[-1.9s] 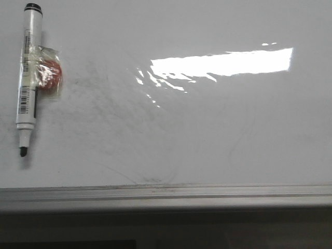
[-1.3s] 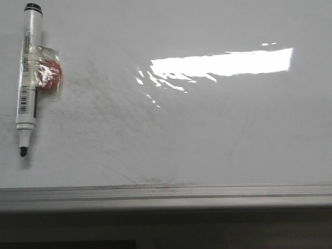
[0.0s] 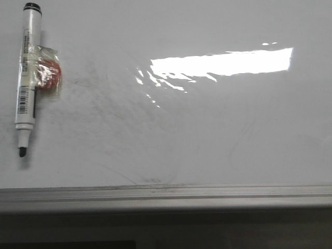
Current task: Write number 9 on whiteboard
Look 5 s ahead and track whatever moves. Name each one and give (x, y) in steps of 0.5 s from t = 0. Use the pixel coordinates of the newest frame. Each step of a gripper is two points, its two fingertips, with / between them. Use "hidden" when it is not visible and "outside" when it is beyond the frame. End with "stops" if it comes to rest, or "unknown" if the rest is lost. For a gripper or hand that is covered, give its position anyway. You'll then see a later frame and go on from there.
white marker with taped red magnet: (30, 78) (30, 78) (30, 78) (30, 78) (30, 78) (40, 76) (65, 79) (81, 83) (85, 73) (97, 48) (108, 23)
left gripper: outside outside outside outside (38, 85)/(28, 83) (49, 96)/(43, 91) (62, 119)/(54, 101) (71, 135)/(60, 108) (71, 136)/(60, 108) outside outside
right gripper: outside outside outside outside outside outside outside (102, 63)/(152, 59) (67, 89)/(110, 77) outside outside

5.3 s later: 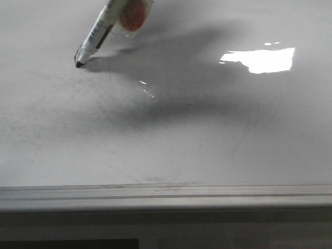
white marker with taped red magnet: (115, 8) (106, 27) (96, 45) (87, 63) (92, 71) hidden hidden hidden hidden hidden hidden
left gripper: outside outside outside (66, 125)/(56, 94) (60, 98)/(56, 88) (50, 77)/(47, 73) (43, 63)/(39, 60) outside outside outside outside
right gripper: outside outside outside (81, 35)/(114, 43) (100, 31)/(125, 33) (119, 13)/(133, 7) outside outside outside outside outside

